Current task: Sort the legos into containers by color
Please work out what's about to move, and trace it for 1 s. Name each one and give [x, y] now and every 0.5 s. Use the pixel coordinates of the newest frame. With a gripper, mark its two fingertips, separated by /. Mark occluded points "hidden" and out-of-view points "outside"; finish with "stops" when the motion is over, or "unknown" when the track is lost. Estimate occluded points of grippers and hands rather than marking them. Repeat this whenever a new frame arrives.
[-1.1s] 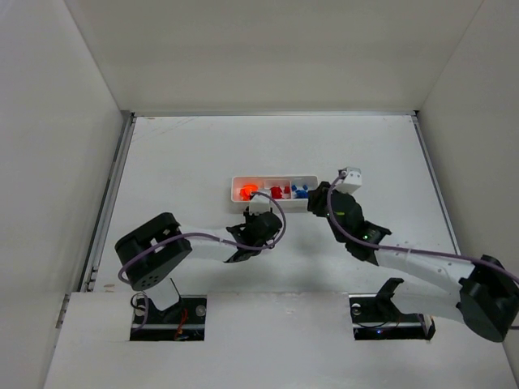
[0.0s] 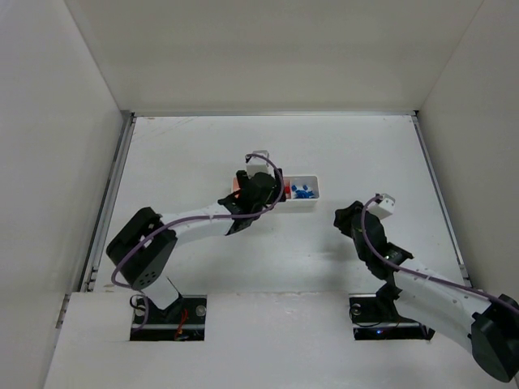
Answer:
robot's left gripper: [257, 186]/[282, 185] [195, 203]/[223, 193] [178, 223]/[205, 208]

